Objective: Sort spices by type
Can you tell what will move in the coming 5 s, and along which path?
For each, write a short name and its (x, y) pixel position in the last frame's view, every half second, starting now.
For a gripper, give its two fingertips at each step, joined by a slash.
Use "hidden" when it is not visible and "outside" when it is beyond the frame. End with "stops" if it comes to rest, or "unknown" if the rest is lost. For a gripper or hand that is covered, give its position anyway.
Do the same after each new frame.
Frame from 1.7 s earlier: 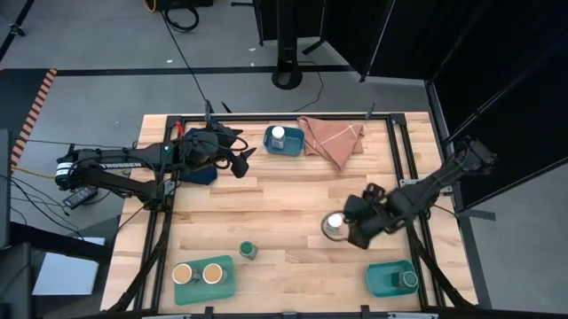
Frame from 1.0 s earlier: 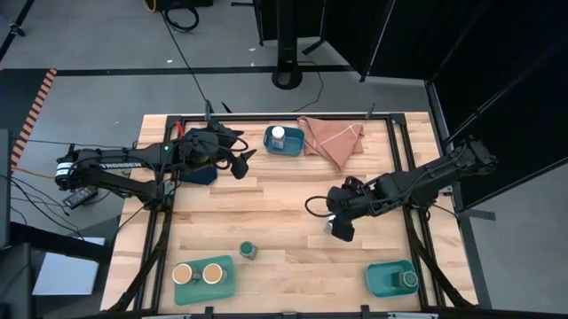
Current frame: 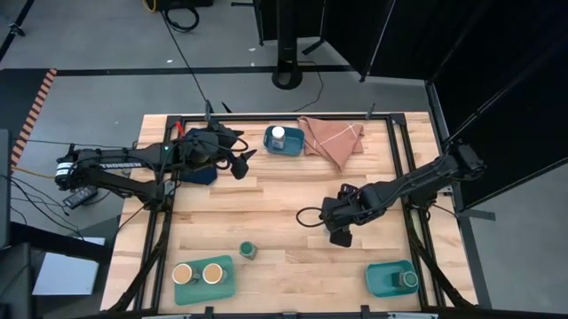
white-capped spice jar: hidden hidden hidden hidden hidden (300, 159) (294, 137) (298, 125) stops
robot's right gripper: (332, 229)/(336, 209) (332, 231)/(336, 212) (331, 226)/(335, 211) (330, 223)/(333, 212) (315, 202)/(320, 192) (298, 160)/(307, 153) (298, 132)/(307, 128) (302, 118)/(311, 115) (301, 121)/(311, 119) (296, 124)/(306, 119) (294, 124)/(303, 119)

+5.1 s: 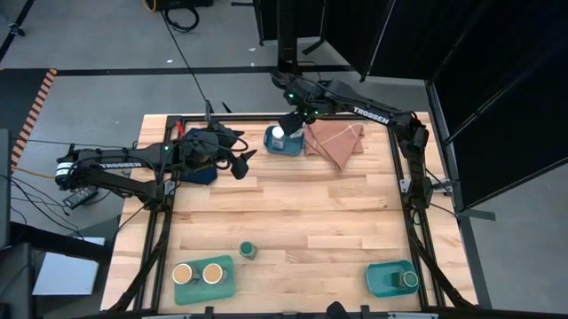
white-capped spice jar: (296, 129) (296, 136) (294, 140) stops
robot's right gripper: (293, 124)/(302, 119) (292, 133)/(301, 128) (289, 137)/(298, 132) (291, 135)/(300, 130) (291, 135)/(301, 130) (290, 137)/(299, 132) (286, 140)/(296, 134) (283, 137)/(294, 130) (289, 129)/(300, 120) (287, 153)/(292, 141) (290, 206)/(286, 189)

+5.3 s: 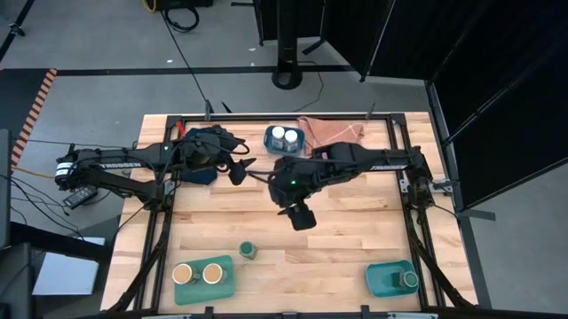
green-capped spice jar: (248, 251) (248, 251) (248, 251) (248, 251) (248, 251) (248, 251) (248, 251) (247, 249) (245, 246) (253, 236) (264, 225)
robot's right gripper: (280, 215)/(275, 197) (255, 237)/(247, 220) (237, 240)/(234, 221) (239, 244)/(237, 223) (238, 254)/(235, 233) (239, 260)/(238, 240) (245, 261)/(243, 241) (244, 256)/(243, 239) (242, 252)/(243, 239) (250, 244)/(252, 231) (260, 231)/(263, 217)

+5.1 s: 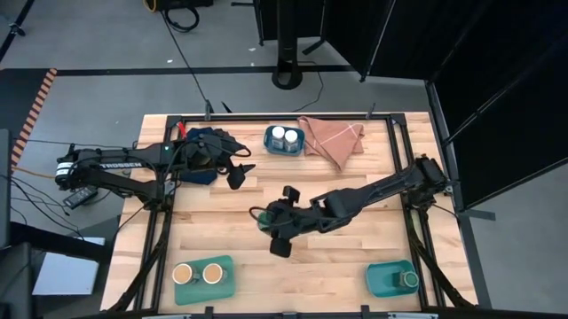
green-capped spice jar: (266, 222) (294, 220) (318, 233) hidden hidden hidden hidden (375, 261) (381, 263) (380, 267) (379, 269)
robot's left gripper: (247, 147)/(255, 165) (248, 149)/(256, 167) (252, 148)/(259, 166) (253, 147)/(260, 166) (253, 147)/(260, 166) (252, 147)/(260, 165) (254, 140)/(262, 159) (252, 138)/(262, 155) (250, 134)/(261, 151) stops
robot's right gripper: (263, 229)/(266, 215) (290, 226)/(294, 213) (313, 236)/(320, 224) (346, 249)/(356, 240) (366, 260)/(378, 255) (360, 259)/(372, 254) (351, 250)/(362, 242) (366, 257)/(377, 251) (380, 264)/(391, 257) (374, 269)/(385, 262) (375, 273)/(386, 265)

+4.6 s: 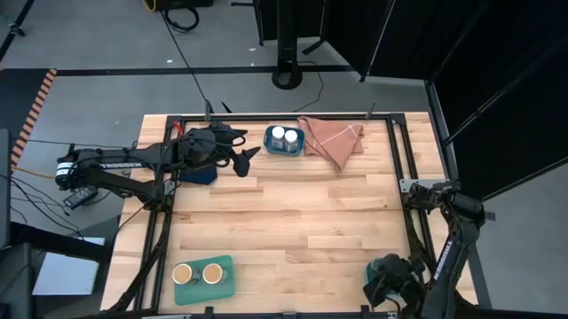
robot's left gripper: (248, 132)/(260, 148) (253, 133)/(266, 149) (258, 135)/(270, 151) (259, 135)/(271, 150) (259, 135)/(271, 150) (260, 135)/(271, 151) (260, 136)/(271, 151) (260, 135)/(271, 151) (260, 135)/(272, 151) (261, 137)/(272, 153) (268, 144)/(276, 160)
robot's right gripper: (375, 271)/(385, 264) (373, 271)/(384, 264) (372, 273)/(383, 265) (370, 277)/(381, 268) (369, 280)/(381, 270) (371, 282)/(382, 273) (371, 282)/(383, 273) (373, 280)/(384, 270) (371, 282)/(384, 270) (371, 276)/(385, 263) (357, 254)/(368, 239)

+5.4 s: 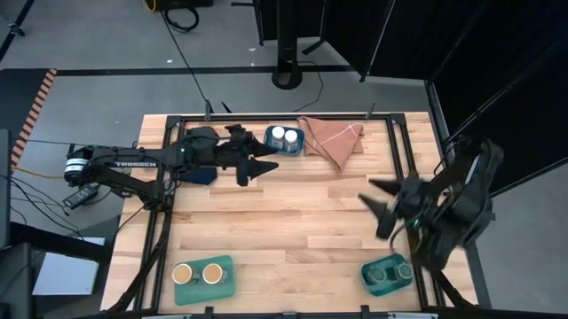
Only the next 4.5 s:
robot's left gripper: (277, 151)/(277, 165) (241, 139)/(214, 158) (235, 126)/(217, 144) (201, 89)/(203, 109) (181, 94)/(188, 108) (188, 128)/(184, 141) (203, 140)/(202, 150) (215, 152)/(214, 162) (220, 170)/(213, 186) (220, 178)/(210, 196)
robot's right gripper: (359, 197)/(369, 182) (373, 181)/(379, 163) (411, 154)/(406, 134) (420, 141)/(413, 125) (423, 142)/(414, 128) (419, 145)/(410, 132) (404, 162)/(396, 150) (393, 174)/(386, 162) (384, 189)/(379, 174) (363, 204)/(362, 188)

